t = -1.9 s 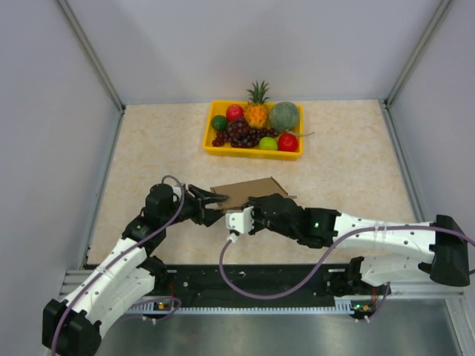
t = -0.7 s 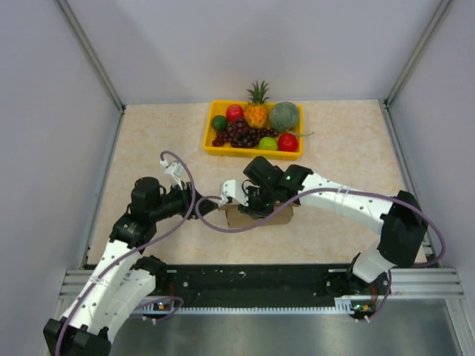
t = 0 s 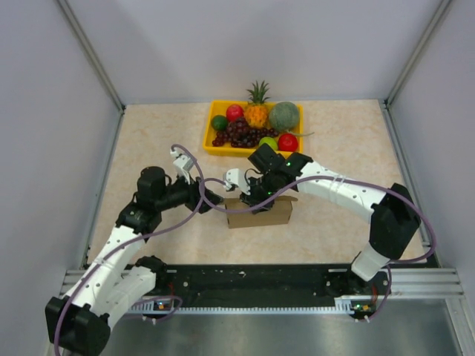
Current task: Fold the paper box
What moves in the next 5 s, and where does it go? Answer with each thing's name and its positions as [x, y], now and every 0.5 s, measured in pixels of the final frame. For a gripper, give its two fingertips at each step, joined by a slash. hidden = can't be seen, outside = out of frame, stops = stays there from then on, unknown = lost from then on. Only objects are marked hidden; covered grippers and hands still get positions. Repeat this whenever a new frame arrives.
brown cardboard box: [259, 212] [259, 213] [259, 213] [259, 213] [259, 215] [260, 219] [261, 222] [262, 224] stops
robot's left gripper: [213, 193]/[222, 198] [223, 195]/[228, 200] [223, 199]/[226, 202] [225, 199]/[225, 199] [226, 197]/[226, 197] [225, 202]/[225, 202] [228, 204]/[228, 204] [229, 206]/[229, 206] [229, 206]/[229, 206] [231, 209]/[231, 209] [231, 210]/[231, 210]
robot's right gripper: [252, 212]/[252, 208] [252, 213]/[252, 208] [252, 212]/[252, 208] [251, 213]/[251, 208] [249, 215]/[251, 208] [249, 217]/[255, 200] [249, 222]/[254, 206] [249, 220]/[253, 208] [247, 221]/[253, 208] [248, 211]/[262, 192] [290, 200]/[305, 196]

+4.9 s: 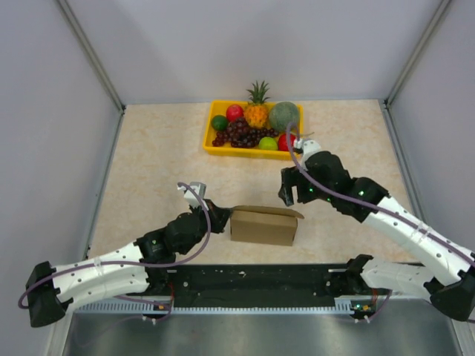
robot's left gripper: [231, 210]/[231, 210] [231, 211]/[231, 211] [230, 212]/[230, 212] [230, 212]/[230, 212] [230, 212]/[230, 212] [230, 212]/[230, 212] [231, 212]/[231, 212] [231, 213]/[231, 213] [233, 214]/[233, 214] [235, 218]/[235, 218] [233, 222]/[233, 222]
robot's right gripper: [279, 194]/[299, 187] [299, 209]/[307, 205] [297, 212]/[304, 208] [296, 216]/[303, 213] [298, 216]/[305, 212] [298, 216]/[299, 216] [297, 217]/[297, 217] [298, 214]/[298, 214] [297, 216]/[297, 216] [299, 216]/[299, 217] [295, 220]/[300, 219]

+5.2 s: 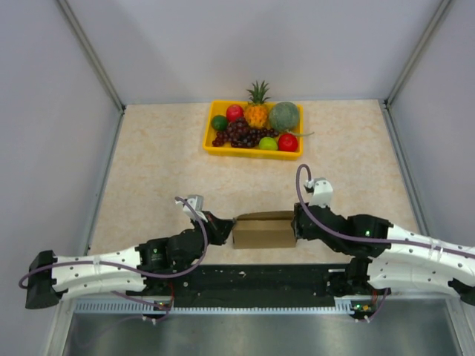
brown cardboard box: [265, 230] [266, 230] [267, 231] [268, 231] [268, 231] [270, 234] stops
robot's right gripper: [292, 222]/[306, 219] [295, 214]/[302, 211] [295, 218]/[298, 216] [298, 218]/[298, 217] [298, 215]/[299, 215] [301, 214]/[301, 214] [302, 217]/[302, 217] [303, 219]/[304, 219] stops

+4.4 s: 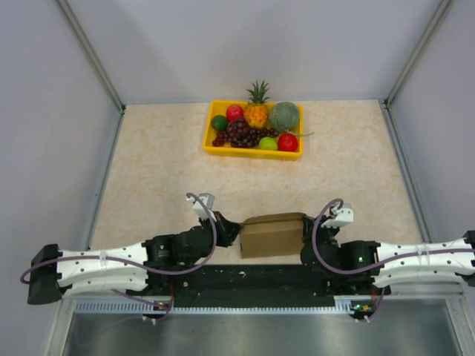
brown cardboard box: [272, 235] [272, 235] [272, 235] [272, 235] [278, 246] [279, 247] [281, 248] [281, 248] [281, 250] [283, 252] [269, 207]
robot's left gripper: [242, 225]/[242, 225] [243, 221]/[243, 221] [245, 217]/[245, 217] [241, 225]/[241, 225] [245, 232]/[245, 232] [245, 231]/[245, 231] [248, 233]/[248, 233] [248, 233]/[248, 233] [248, 234]/[248, 234] [248, 235]/[248, 235] [223, 204]/[238, 207]
robot's right gripper: [305, 217]/[305, 217] [305, 216]/[306, 216] [306, 215]/[307, 215] [305, 216]/[305, 216] [302, 221]/[310, 222] [299, 226]/[322, 224] [277, 204]/[304, 203] [272, 231]/[284, 212] [269, 251]/[273, 234] [272, 247]/[273, 239] [261, 208]/[262, 200]

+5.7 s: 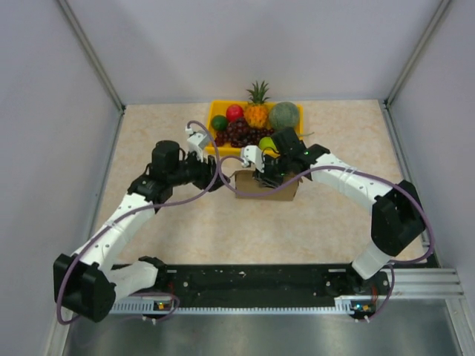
robot's left gripper: [219, 174]/[228, 179] [233, 171]/[238, 178] [234, 172]/[237, 175] [235, 170]/[238, 173] stops

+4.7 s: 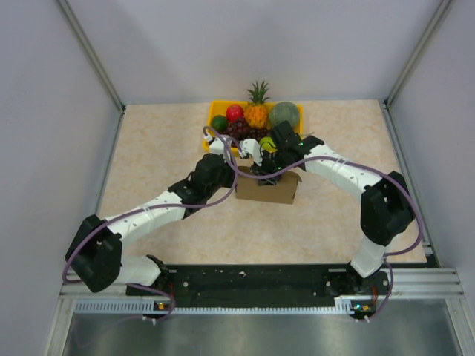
robot's right gripper: [257, 184]/[258, 178] [257, 185]/[258, 179] [256, 185]/[257, 179] [255, 186]/[256, 180] [254, 184]/[261, 168] [277, 161]/[296, 152] [294, 175]/[298, 173] [290, 179]/[293, 177] [292, 175]/[292, 175] [294, 172]/[294, 172] [295, 167]/[295, 167]

